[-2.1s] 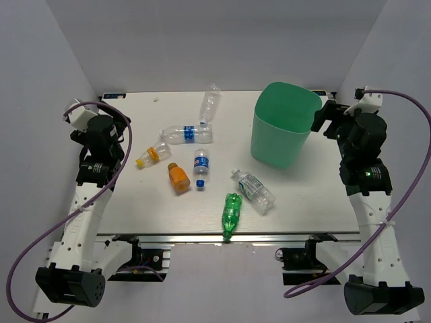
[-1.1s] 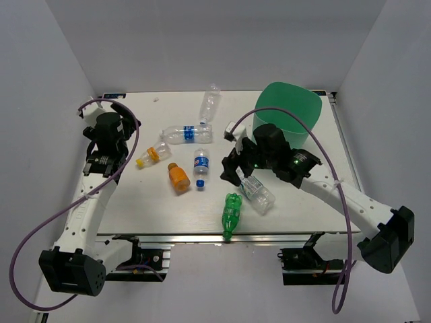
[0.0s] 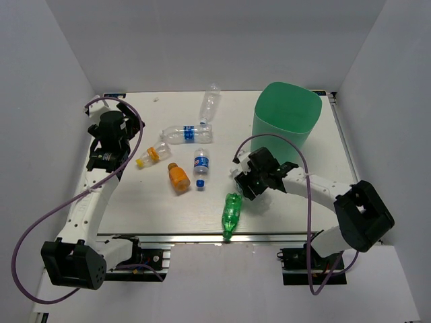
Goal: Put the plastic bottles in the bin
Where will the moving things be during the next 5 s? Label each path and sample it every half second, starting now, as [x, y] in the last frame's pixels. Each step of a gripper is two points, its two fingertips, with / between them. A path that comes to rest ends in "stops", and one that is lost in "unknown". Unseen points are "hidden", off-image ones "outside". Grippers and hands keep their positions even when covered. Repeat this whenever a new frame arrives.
clear bottle with blue-green label: [252, 190] [236, 151] [258, 103] [287, 127] hidden [283, 141] [283, 141] hidden hidden hidden hidden
green soda bottle: [231, 215] [231, 215] [231, 215] [231, 215] [231, 215] [231, 215] [231, 215] [236, 177] [244, 108] [288, 96] [295, 120]
robot's left gripper: [115, 131]/[134, 117] [116, 133]/[135, 118] [118, 135]/[137, 121] [119, 135]/[138, 121] [120, 139]/[139, 124] [124, 142]/[142, 128] [125, 143]/[143, 130] [128, 146]/[146, 133] [129, 142]/[147, 129] [130, 140]/[148, 127] [135, 135]/[154, 125]
robot's right gripper: [245, 195]/[255, 185] [232, 158]/[242, 146] [264, 83]/[282, 76] [265, 98]/[287, 85] [241, 171]/[231, 149] [243, 217]/[225, 202] [236, 220]/[219, 206] [221, 211]/[217, 206] [229, 113]/[237, 101] [270, 83]/[295, 76] [203, 136]/[218, 119]

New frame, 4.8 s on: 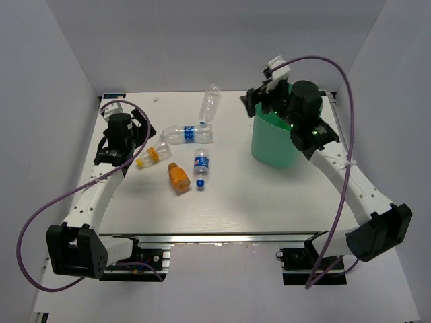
green soda bottle: [294, 120] [296, 120] [296, 120] [296, 120] [295, 121] [291, 122] [287, 122] hidden hidden [271, 122] [271, 122]
small bottle with blue cap and label: [201, 168] [201, 168] [204, 167] [216, 125] [263, 107] hidden hidden hidden hidden hidden hidden
clear bottle with yellow cap and label: [154, 154] [154, 154] [155, 155] [155, 155] [155, 155] [153, 147] [155, 126] [195, 124] [211, 131] [248, 101] hidden
robot's left gripper: [132, 138]/[150, 126] [138, 131]/[158, 124] [140, 136]/[161, 132] [143, 140]/[163, 139] [140, 144]/[160, 146] [146, 153]/[160, 155] [144, 128]/[157, 130] [200, 135]/[209, 143] [208, 138]/[215, 149] [183, 125]/[203, 131] [166, 154]/[187, 148]
robot's right gripper: [241, 97]/[262, 83] [194, 156]/[211, 147] [194, 164]/[211, 161] [200, 141]/[210, 138] [277, 71]/[292, 72] [281, 93]/[306, 93] [255, 110]/[276, 101] [211, 140]/[219, 124] [206, 135]/[210, 123] [231, 104]/[242, 97] [277, 94]/[300, 91]

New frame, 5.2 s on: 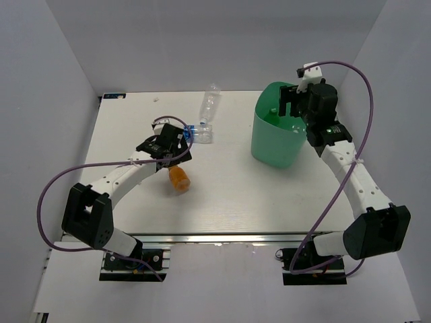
orange juice bottle: [178, 178] [178, 178] [185, 172] [209, 155] [212, 158] [222, 144] [239, 116] [275, 116] [282, 125] stops
robot's left gripper: [164, 163]/[185, 157] [171, 182]/[187, 177] [182, 174]/[197, 171] [207, 152]/[217, 161] [212, 155]/[220, 165] [214, 156]/[221, 167] [200, 138]/[216, 146] [174, 125]/[191, 115] [171, 136]/[183, 120] [172, 141]/[180, 124] [168, 141]/[173, 129]
robot's right gripper: [280, 99]/[304, 95] [272, 112]/[294, 102] [239, 138]/[252, 120] [225, 137]/[238, 124] [218, 147]/[225, 133] [211, 145]/[213, 138] [229, 112]/[236, 108] [278, 79]/[303, 77] [275, 89]/[302, 83] [273, 102]/[298, 96] [259, 111]/[281, 101]

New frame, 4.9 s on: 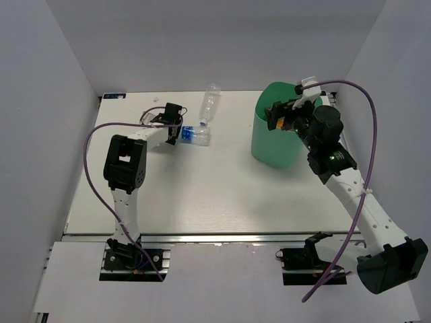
large bottle with blue label and white cap: [185, 134] [189, 127] [206, 131] [215, 130] [232, 113] [263, 99] [286, 121] [289, 123] stops
clear unlabelled bottle: [209, 106] [209, 106] [209, 106] [209, 106] [209, 106] [209, 106] [209, 106] [209, 105] [211, 104] [205, 73] [231, 92]
robot's left gripper: [172, 138]/[176, 127] [166, 131]/[174, 119] [201, 125]/[213, 119] [206, 118]/[217, 114] [204, 105]/[222, 103] [176, 95]/[196, 93] [198, 100]/[214, 105] [197, 119]/[213, 124] [201, 118]/[207, 120] [196, 100]/[203, 101] [221, 118]/[226, 122]
robot's right gripper: [265, 108]/[288, 100] [228, 144]/[240, 123] [219, 141]/[233, 123] [208, 143]/[219, 132] [222, 130]/[231, 122] [268, 83]/[281, 79] [283, 89]/[306, 81] [290, 89]/[315, 80] [289, 96]/[314, 89] [261, 108]/[279, 98] [222, 116]/[232, 105]

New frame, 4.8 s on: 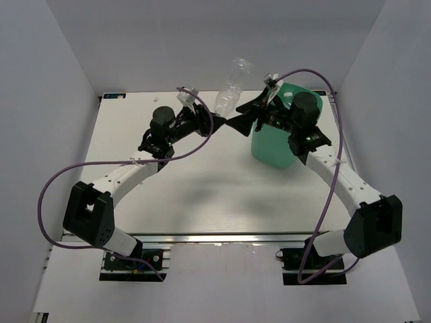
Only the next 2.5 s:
clear unlabelled bottle: [232, 90] [231, 94] [262, 82] [290, 95] [285, 113] [284, 113]
robot's left gripper: [219, 115]/[225, 118] [222, 124]/[226, 128] [206, 118]/[223, 124] [167, 119]/[189, 114] [155, 120]/[176, 113] [128, 126]/[146, 114]
robot's right gripper: [226, 120]/[236, 108] [216, 104]/[223, 94] [236, 82]/[247, 76] [279, 93]/[304, 91] [291, 86]/[317, 85] [337, 121]/[360, 133]

